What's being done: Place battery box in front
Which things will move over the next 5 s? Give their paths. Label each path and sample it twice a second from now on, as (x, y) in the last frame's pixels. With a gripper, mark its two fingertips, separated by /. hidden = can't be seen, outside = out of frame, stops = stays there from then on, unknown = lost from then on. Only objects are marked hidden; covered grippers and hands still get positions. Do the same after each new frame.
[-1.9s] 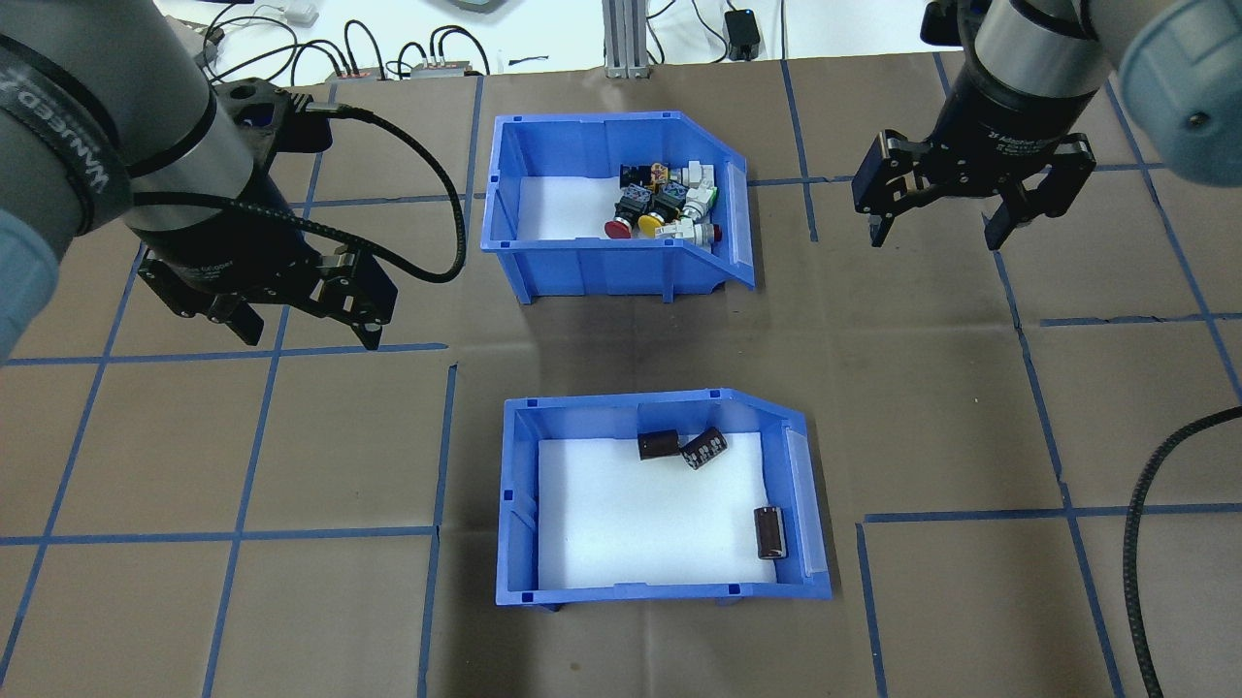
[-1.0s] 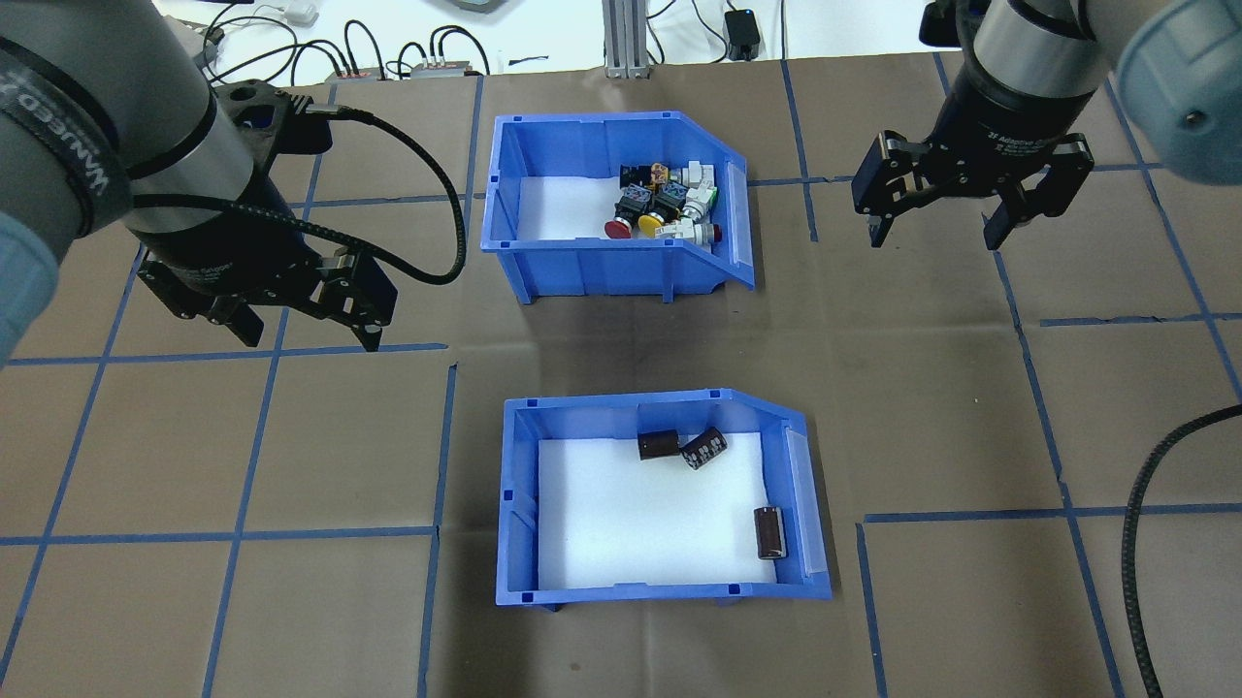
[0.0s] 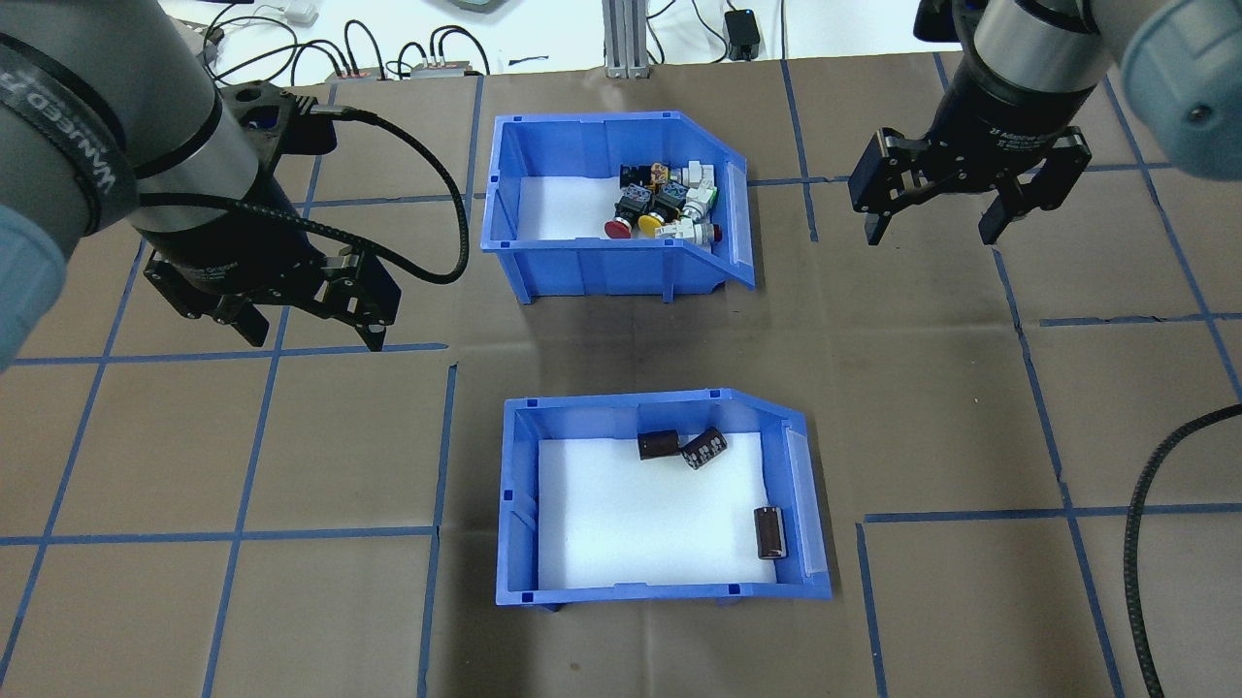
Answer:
blue bin with colored push buttons: (617, 205) (617, 205) (617, 205) (617, 205) (617, 205) (617, 205) (617, 205) (617, 205) (613, 204) (620, 175) (706, 106)
left gripper: (260, 341)/(376, 347) (267, 350)/(387, 345) (319, 411)/(439, 361) (390, 525)/(476, 426) (490, 604)/(532, 490) (548, 640)/(566, 525) (589, 656)/(594, 543) (608, 649)/(610, 542) (639, 630)/(639, 562) (642, 607)/(642, 583) (614, 594)/(615, 574)
right gripper: (871, 240)/(988, 240) (871, 205)/(976, 186) (839, 154)/(912, 107) (700, 146)/(739, 79) (614, 194)/(633, 117) (586, 245)/(596, 158) (573, 276)/(576, 187) (576, 280)/(578, 202) (572, 250)/(572, 235) (578, 218)/(578, 203) (668, 143)/(668, 127)

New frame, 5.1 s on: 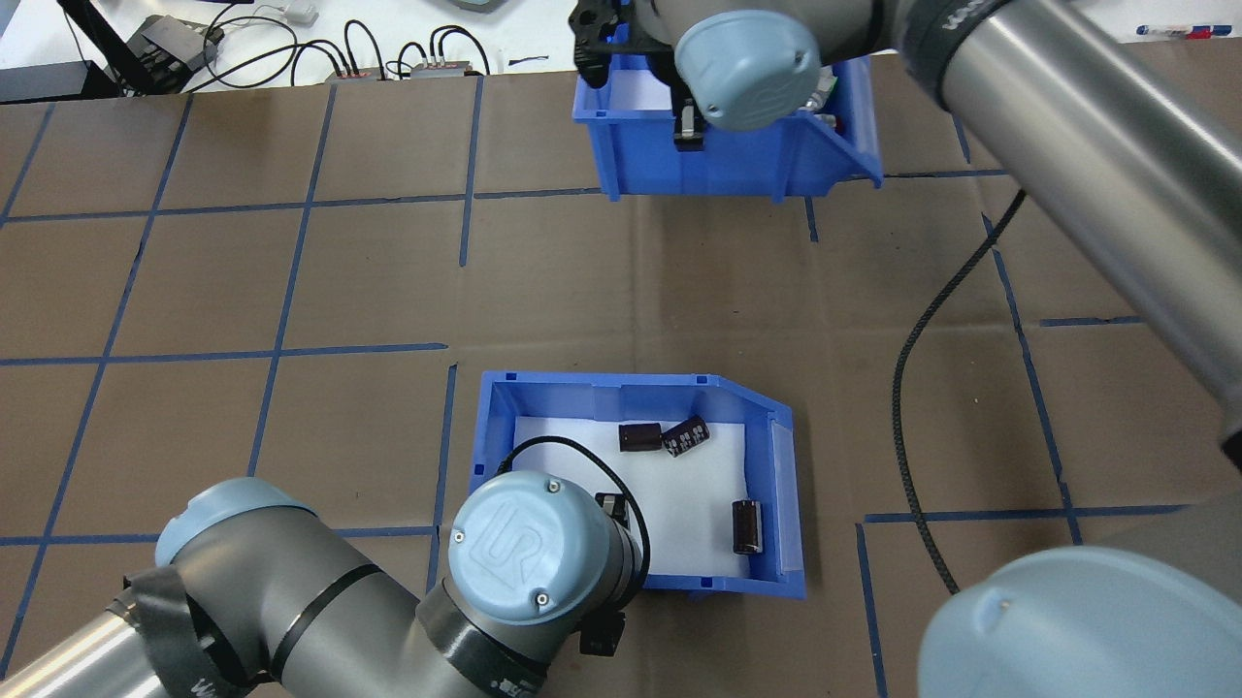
blue bin with black batteries: (637, 485) (569, 398) (520, 299) (561, 235) (622, 201) (649, 202) stops
blue bin with colored push buttons: (726, 91) (885, 82) (1003, 143) (1020, 209) (1023, 237) (1022, 243) (1020, 262) (1003, 310) (952, 373) (879, 404) (807, 429)
left gripper: (607, 591)/(609, 572) (533, 501)/(535, 482) (479, 391)/(481, 374) (520, 310)/(521, 295) (594, 266)/(594, 251) (628, 263)/(628, 244) (628, 271)/(630, 233) (547, 285)/(579, 210) (376, 304)/(468, 248) (280, 317)/(394, 302) (261, 322)/(375, 324)
right gripper: (689, 126)/(689, 110) (873, 92)/(871, 76) (1033, 155)/(1031, 139) (1063, 249)/(1061, 233) (1067, 285)/(1065, 270) (1066, 292)/(1064, 277) (1062, 314)/(1061, 299) (1042, 372)/(1040, 356) (985, 448)/(983, 432) (897, 483)/(895, 467) (812, 513)/(810, 497)

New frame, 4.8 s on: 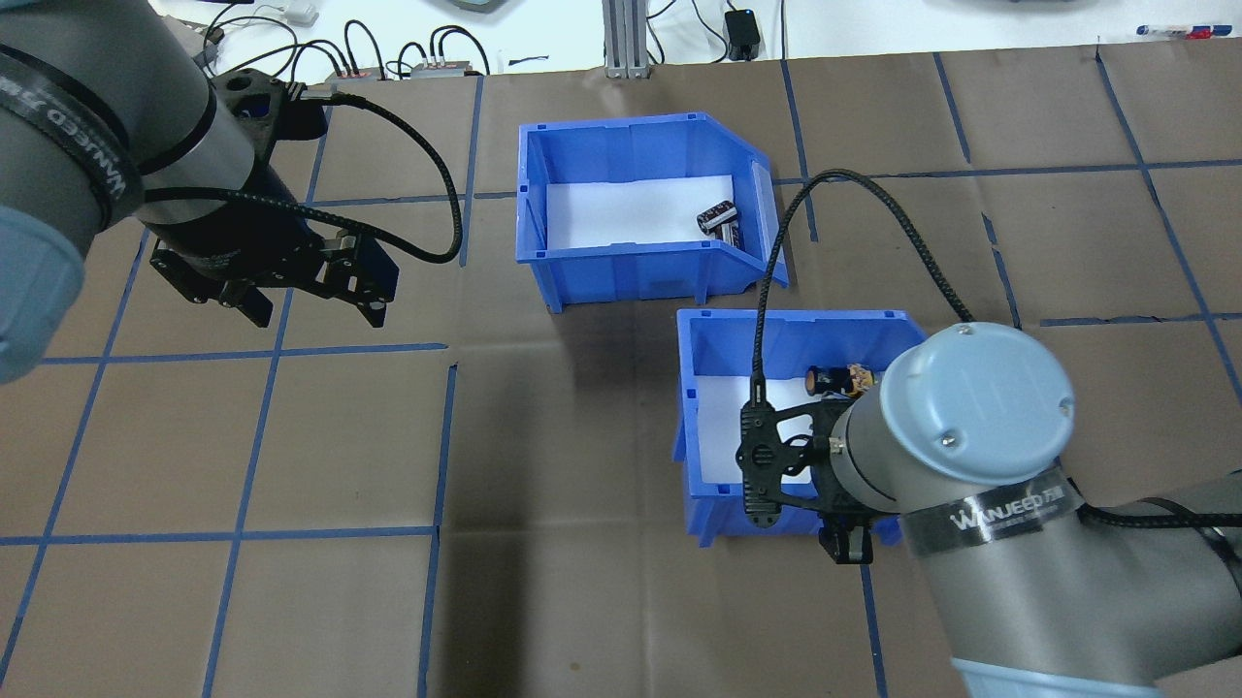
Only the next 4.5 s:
blue bin with colored push buttons: (831, 425) (762, 437) (727, 441) (723, 448) (715, 453) stops
left gripper: (262, 322)/(376, 324) (258, 322)/(373, 324) (254, 314)/(370, 316) (251, 313)/(368, 315) (242, 312)/(359, 312) stops
right gripper: (838, 506)/(836, 491) (763, 525)/(761, 510) (723, 534)/(721, 518) (716, 542)/(714, 527) (716, 559)/(714, 524) (751, 538)/(746, 446) (846, 455)/(867, 355) (921, 346)/(982, 270) (906, 249)/(1009, 228) (880, 226)/(994, 232)

